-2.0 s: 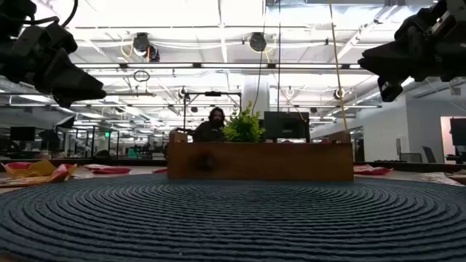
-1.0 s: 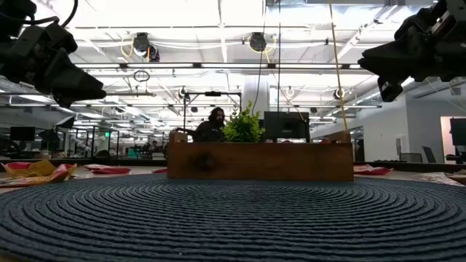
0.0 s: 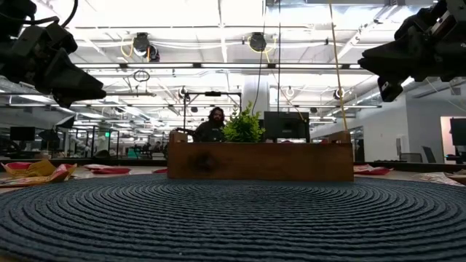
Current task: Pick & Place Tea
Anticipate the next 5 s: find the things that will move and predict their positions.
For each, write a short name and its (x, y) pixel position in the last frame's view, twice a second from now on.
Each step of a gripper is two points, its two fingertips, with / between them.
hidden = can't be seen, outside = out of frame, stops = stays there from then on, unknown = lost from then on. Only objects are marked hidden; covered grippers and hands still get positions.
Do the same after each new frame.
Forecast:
robot's right gripper: (362, 73)/(360, 78) (362, 73)/(360, 78) (362, 73)/(360, 78) (362, 73)/(360, 78) (362, 73)/(360, 78) (362, 73)/(360, 78) (362, 62)/(359, 67) (363, 45)/(359, 51) (361, 69)/(358, 74) (364, 91)/(362, 96) (391, 92)/(385, 97)

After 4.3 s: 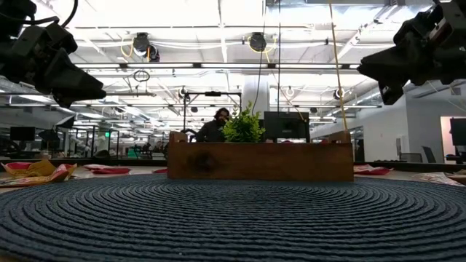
brown tea packet: (463, 172) (463, 172) (463, 172) (463, 172) (463, 172) (463, 172) (463, 172) (463, 172) (462, 168) (416, 138) (385, 120)
robot's right gripper: (362, 81)/(359, 85) (389, 90)/(383, 95) (391, 100)/(385, 105) (371, 87)/(367, 91) (391, 107)/(376, 118) outside outside outside outside (415, 144)/(414, 144) (372, 124)/(372, 124)

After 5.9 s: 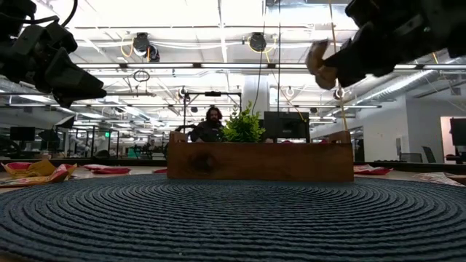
brown tea packet: (321, 65) (303, 122) (295, 146) (293, 144) (293, 144) (293, 144) (294, 127) (296, 108) (302, 111) (312, 129) (311, 132)
robot's right gripper: (312, 72)/(312, 72) (297, 129)/(297, 129) (298, 130)/(296, 129) (295, 119)/(288, 115) (286, 140)/(274, 136) (288, 142)/(279, 139) (293, 139)/(292, 139) (297, 97)/(297, 97) (298, 96)/(298, 96) (321, 126)/(321, 126) (315, 127)/(315, 127)

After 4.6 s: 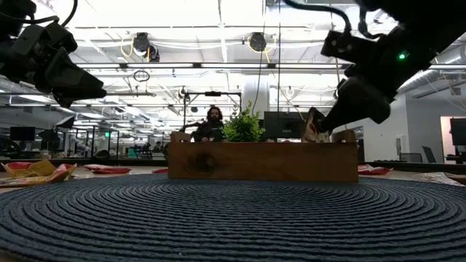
brown tea packet: (315, 132) (309, 132) (310, 140) stops
glossy tan tea packet: (443, 179) (443, 179) (443, 179) (443, 179) (442, 179) (442, 178) (442, 178) (442, 178) (439, 176) (432, 177) (431, 177)
round blue woven placemat: (236, 215) (236, 215) (236, 215) (239, 215) (243, 215) (246, 215) stops
robot's right gripper: (321, 128)/(321, 128) (313, 127)/(314, 126) (300, 119)/(304, 112) (283, 84)/(283, 84) (316, 164)/(316, 164) (312, 171)/(312, 171) (309, 152)/(309, 152) (393, 108)/(392, 108) (465, 187)/(437, 180) (447, 174)/(416, 177) (445, 157)/(433, 162)

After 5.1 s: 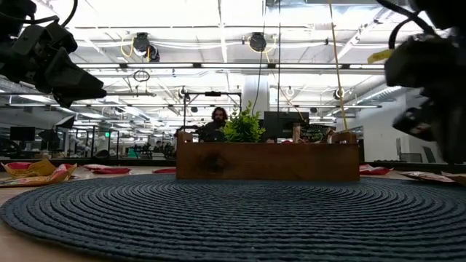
glossy tan tea packet: (431, 177) (434, 172) (425, 177) (429, 176) (418, 176) (414, 175) hidden hidden (461, 174) (452, 174) (446, 174)
robot's right gripper: (460, 166)/(458, 167) outside (426, 165)/(426, 165) outside (417, 174)/(417, 174) (385, 168)/(385, 168) outside outside (444, 187)/(444, 187) (458, 174)/(458, 174) (423, 150)/(423, 150)

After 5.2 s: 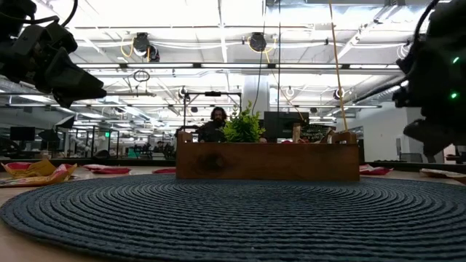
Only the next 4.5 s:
glossy tan tea packet: (446, 174) (435, 175) (419, 176) (417, 176) (417, 176) (417, 176) (421, 176) (419, 174) (417, 173) (366, 100)
robot's right gripper: (433, 153)/(433, 153) (403, 176)/(403, 176) (426, 178)/(426, 178) (372, 101)/(367, 109) outside/(357, 13) (408, 133)/(406, 135) (423, 187)/(426, 184) (457, 204)/(460, 201) (431, 189)/(431, 189) (350, 93)/(350, 94)

